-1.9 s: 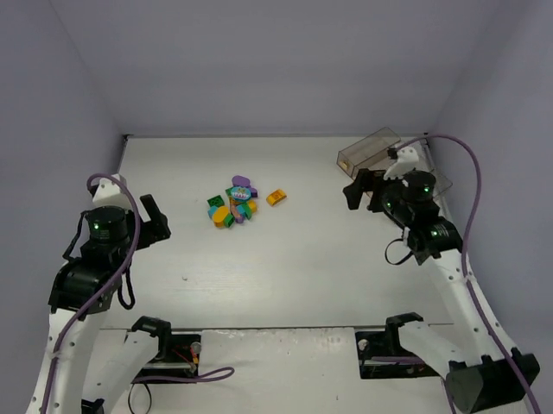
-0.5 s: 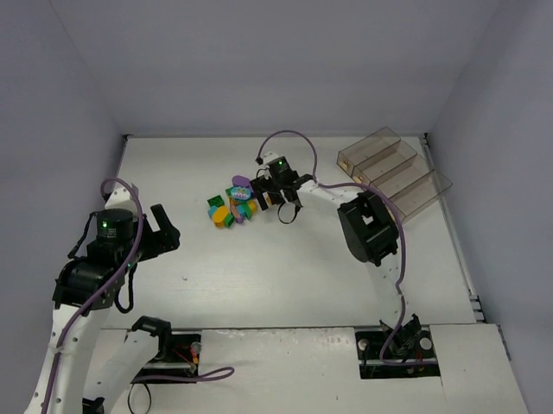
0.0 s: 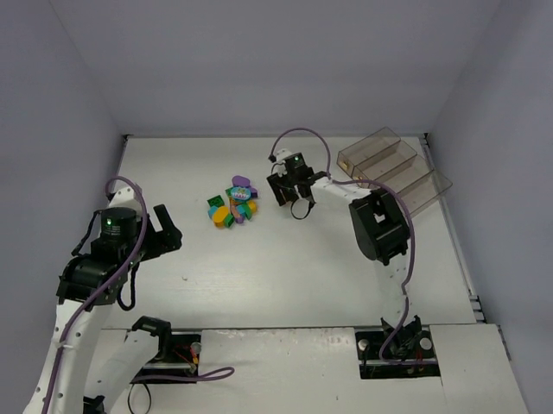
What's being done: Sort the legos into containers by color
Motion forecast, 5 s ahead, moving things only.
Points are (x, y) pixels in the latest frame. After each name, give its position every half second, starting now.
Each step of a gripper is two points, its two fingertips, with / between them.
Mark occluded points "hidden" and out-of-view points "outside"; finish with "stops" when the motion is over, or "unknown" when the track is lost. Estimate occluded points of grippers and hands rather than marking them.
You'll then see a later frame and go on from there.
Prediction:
orange curved brick: (288, 194) hidden (358, 157) stops
teal printed oval piece: (240, 192) (240, 192) (240, 192) (240, 192) (240, 192) hidden hidden hidden hidden hidden (374, 162)
robot's left gripper: (154, 242)/(181, 234) (156, 240)/(184, 232) (160, 237)/(187, 229) (163, 234)/(190, 226) (163, 234)/(190, 225) (164, 233)/(191, 226) (161, 237)/(188, 230) (163, 241)/(189, 233) (165, 240)/(192, 233) (170, 235)/(196, 227) (172, 235)/(197, 226)
robot's right gripper: (279, 197)/(291, 190) (341, 150)/(356, 144) (349, 150)/(363, 144) (349, 150)/(366, 142) (333, 149)/(353, 141) (251, 205)/(266, 195) (232, 203)/(245, 188) (234, 198)/(241, 189) (247, 188)/(255, 180) (355, 137)/(368, 138) (375, 152)/(384, 159)

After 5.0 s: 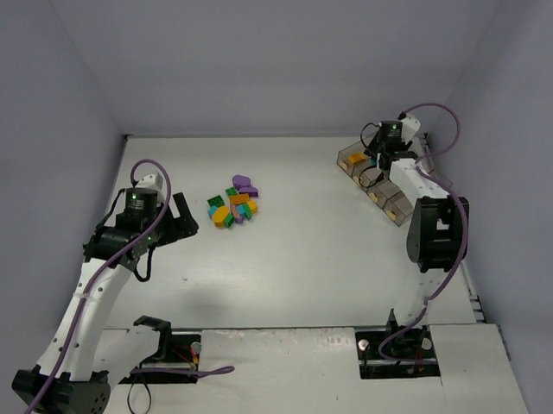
teal printed oval piece: (373, 160) (377, 172) hidden (383, 169) stops
long purple brick: (248, 191) (248, 191) (248, 191) (248, 191) (248, 191) (261, 189) (293, 184) (337, 176) (363, 182) (389, 188) (393, 189)
robot's left gripper: (172, 235)/(197, 226) (172, 235)/(197, 226) (174, 234)/(199, 225) (171, 237)/(196, 228) (168, 241)/(194, 232) (166, 245)/(192, 236) (166, 245)/(192, 236) (171, 239)/(197, 230) stops
robot's right gripper: (373, 150)/(384, 156) (373, 156)/(387, 167) (329, 146)/(347, 147) (265, 185)/(276, 177) (254, 196)/(260, 187) (248, 197)/(253, 189) (261, 201)/(263, 199) (366, 165)/(370, 165) (396, 181)/(399, 182) (387, 173)/(402, 183) (320, 169)/(336, 167)

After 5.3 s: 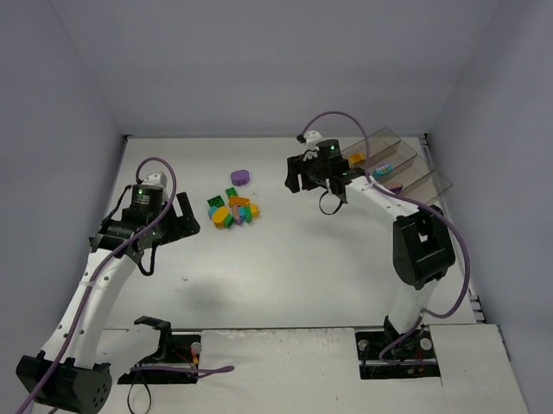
large green brick: (216, 202) (216, 202) (216, 202) (216, 202) (216, 202) (214, 202) (220, 193) (230, 181) (238, 172) (246, 163) (249, 164)
robot's left gripper: (173, 235)/(199, 227) (176, 228)/(201, 220) (179, 224)/(201, 217) (191, 209)/(214, 201) (205, 205)/(223, 198) (210, 206)/(223, 201) (214, 191)/(223, 187) (241, 191)/(248, 184) (246, 171)/(250, 162) (246, 166)/(250, 157) (248, 167)/(253, 158)
robot's right gripper: (285, 183)/(299, 178) (258, 189)/(272, 183) (248, 202)/(258, 197) (271, 218)/(282, 213) (295, 226)/(313, 220) (299, 228)/(318, 222) (296, 226)/(315, 219) (279, 204)/(296, 195) (252, 175)/(269, 166) (243, 171)/(258, 161) (243, 165)/(251, 161)

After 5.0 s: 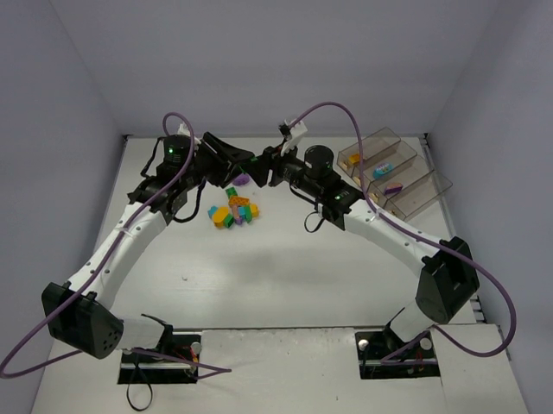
large green brick: (248, 164) (263, 169) hidden hidden hidden hidden hidden hidden hidden hidden (415, 206)
robot's left gripper: (248, 167)/(252, 158) (236, 176)/(250, 157) (200, 196)/(224, 185) (191, 203)/(217, 196) (199, 207)/(225, 201) (214, 188)/(239, 184) (224, 198)/(240, 193) (228, 197)/(237, 194) (232, 194)/(237, 193) (250, 168)/(254, 172) (264, 193)/(267, 200)
robot's right gripper: (243, 166)/(252, 160) (259, 172)/(264, 170) (401, 177)/(406, 180) (416, 196)/(420, 199) (407, 187)/(420, 196) (371, 165)/(386, 171) (360, 188)/(376, 192) (357, 195)/(373, 199) (351, 196)/(366, 198) (316, 178)/(328, 177) (276, 190)/(286, 187)

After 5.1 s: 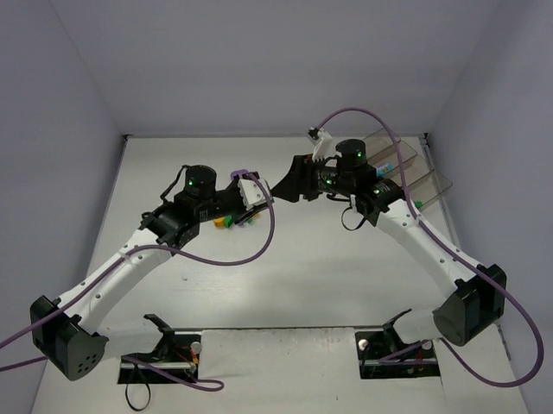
robot's left gripper: (267, 196)/(269, 203) (268, 197)/(271, 204) (268, 197)/(271, 204) (254, 189)/(269, 215) (227, 196)/(252, 212) (216, 199)/(242, 209) (224, 194)/(250, 200) (230, 196)/(256, 196) (235, 204)/(247, 203) (237, 186)/(251, 188) (252, 185)/(263, 198)
robot's right gripper: (271, 193)/(281, 190) (263, 199)/(273, 196) (264, 199)/(267, 198) (303, 184)/(306, 184) (412, 178)/(415, 180) (405, 194)/(411, 198) (396, 175)/(413, 186) (369, 185)/(388, 193) (364, 191)/(383, 198) (348, 186)/(365, 190) (287, 187)/(302, 186)

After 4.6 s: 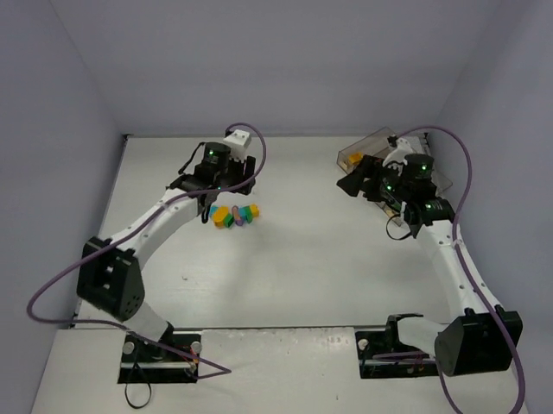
orange rectangular brick: hidden (259, 200) (262, 203) (287, 185) (345, 159) (359, 147) (357, 156) stops
robot's left gripper: (239, 178)/(254, 182) (255, 187)/(264, 202) (261, 193)/(269, 210) (253, 184)/(269, 209) (222, 196)/(249, 207) (210, 207)/(238, 215) (209, 209)/(237, 217) (212, 195)/(240, 200) (228, 170)/(254, 171) (229, 179)/(252, 176) (237, 179)/(248, 177)
robot's right gripper: (337, 184)/(354, 186) (277, 189)/(292, 187) (254, 199)/(265, 197) (265, 189)/(269, 188) (350, 150)/(354, 152) (361, 137)/(365, 140) (358, 143)/(368, 149) (358, 137)/(372, 144) (362, 152)/(377, 157) (357, 181)/(372, 186) (356, 184)/(371, 189)

